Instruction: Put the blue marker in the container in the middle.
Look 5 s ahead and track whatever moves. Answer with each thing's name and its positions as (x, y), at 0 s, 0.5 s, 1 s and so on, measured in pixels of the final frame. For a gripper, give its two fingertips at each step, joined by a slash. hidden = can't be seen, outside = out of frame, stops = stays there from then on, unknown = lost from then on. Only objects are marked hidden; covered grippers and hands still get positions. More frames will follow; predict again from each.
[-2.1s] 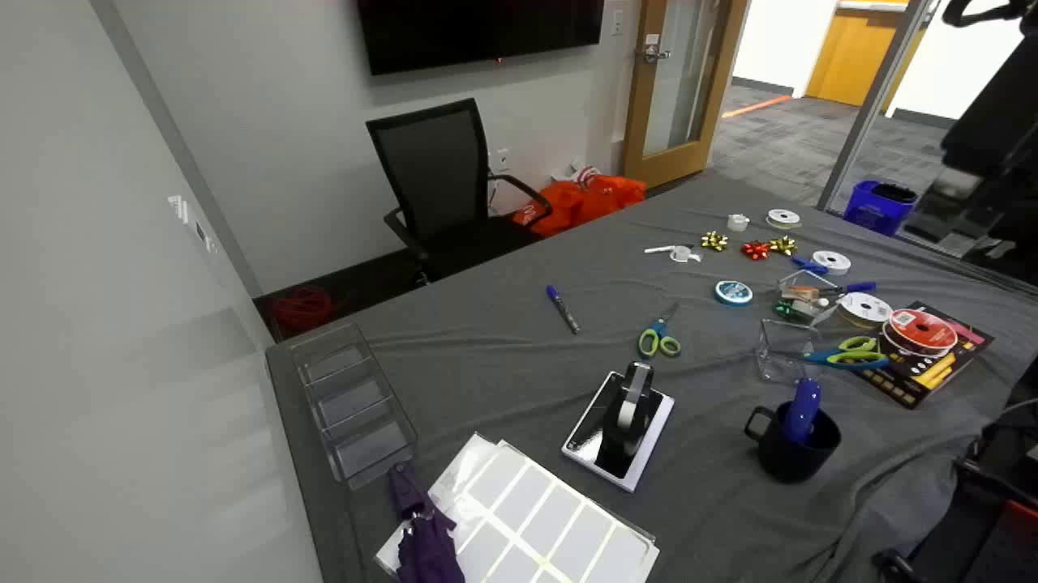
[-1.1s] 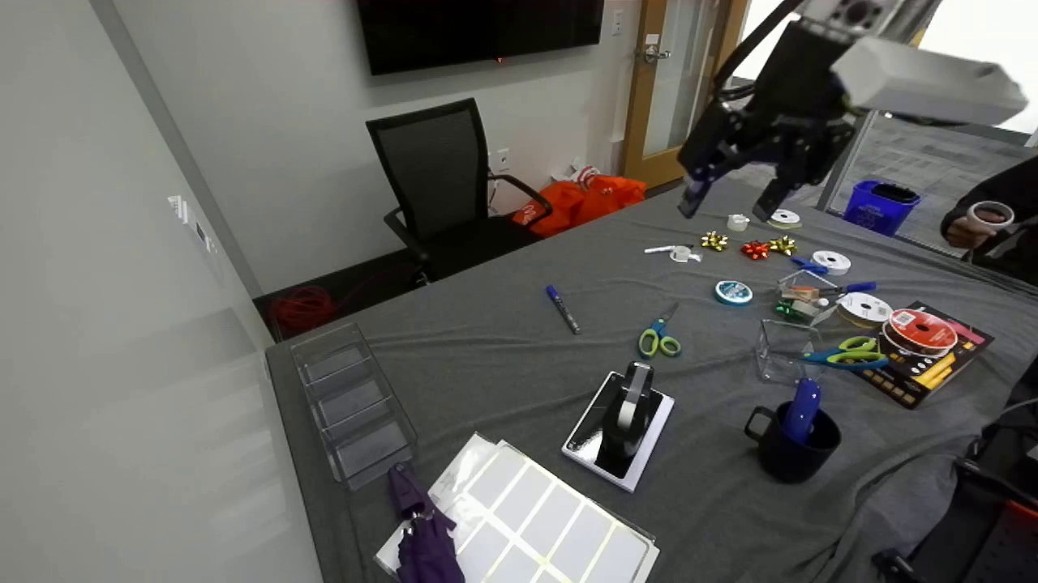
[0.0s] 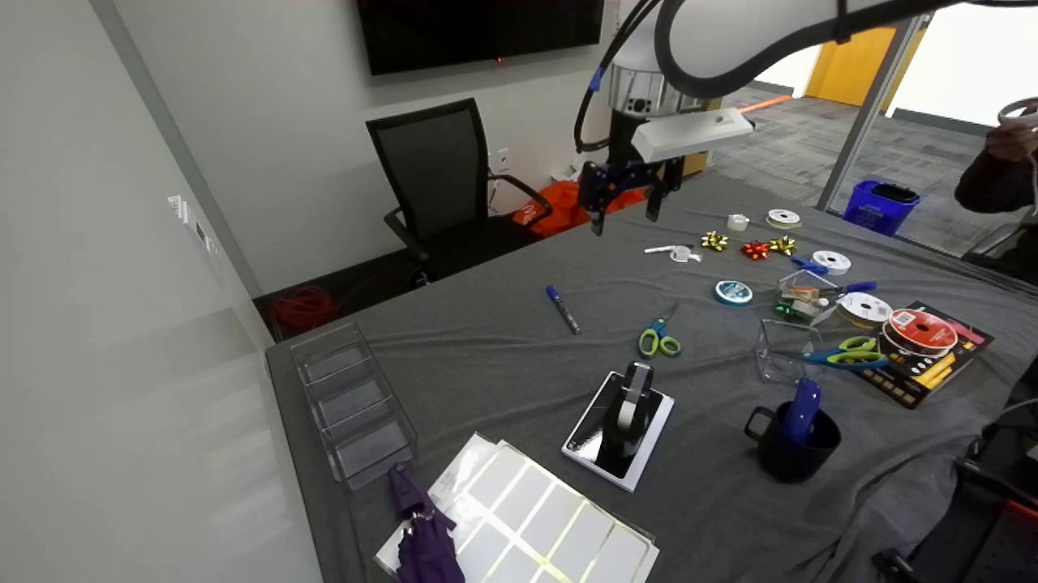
gripper: (648, 216)/(599, 229) (613, 207)/(567, 214) (599, 237)/(562, 243) (594, 257)/(559, 264) (587, 272)/(552, 279) (588, 286)/(553, 292) (592, 299)/(557, 307) (582, 301)/(563, 307) (576, 302)/(569, 304) (575, 301)/(569, 303) (560, 279)/(553, 280)

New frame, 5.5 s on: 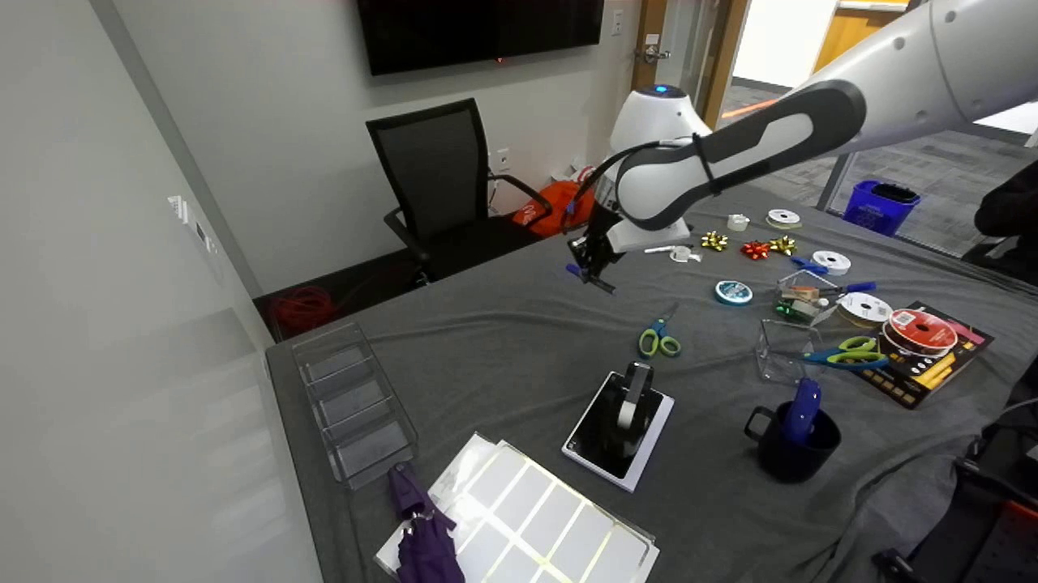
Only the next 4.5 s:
blue marker: (590, 279) (677, 296) (764, 314) (832, 321) (861, 308) (847, 329) (827, 345) (805, 347) (790, 353) (791, 355)
gripper: (593, 276)/(586, 278) (667, 288)/(661, 291) (759, 319)/(754, 323) (833, 316)/(828, 321) (855, 303)/(849, 309) (852, 324)/(845, 329) (834, 344)/(827, 349) (812, 342)/(804, 347) (798, 332)/(783, 343) (797, 321)/(762, 343)

